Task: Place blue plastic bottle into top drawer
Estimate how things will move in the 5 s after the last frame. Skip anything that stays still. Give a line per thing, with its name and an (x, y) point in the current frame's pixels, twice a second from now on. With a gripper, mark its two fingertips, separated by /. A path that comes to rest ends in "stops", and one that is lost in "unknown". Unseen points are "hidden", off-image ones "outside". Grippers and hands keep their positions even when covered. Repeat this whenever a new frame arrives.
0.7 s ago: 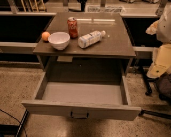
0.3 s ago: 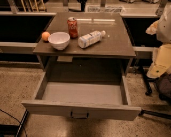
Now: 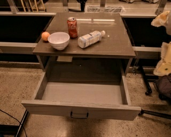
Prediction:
clear plastic bottle with blue label: (91, 39) (91, 39) (91, 39) (91, 39) (91, 39) (91, 39) (91, 39) (91, 39) (91, 39) (92, 39) (94, 40)
robot gripper: (152, 24)/(156, 74) (146, 10)/(152, 62) (142, 5)/(150, 58) (122, 8)/(134, 53) (99, 24)/(111, 60) (97, 26)/(110, 61) (93, 28)/(110, 59) (89, 31)/(110, 54) (86, 32)/(106, 50) (84, 36)/(100, 48) (87, 38)/(97, 48)

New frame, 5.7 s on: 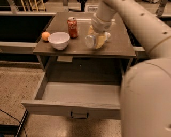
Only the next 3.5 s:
clear plastic bottle with blue label: (97, 40) (103, 45) (105, 51) (98, 59) (96, 64) (95, 76) (93, 85) (93, 84)
robot gripper: (89, 36)/(97, 48) (96, 38)/(101, 53) (98, 44)/(100, 59) (91, 51)/(93, 67) (88, 56)/(89, 71) (87, 70)/(87, 81) (84, 79)/(83, 88) (84, 78)/(84, 88)

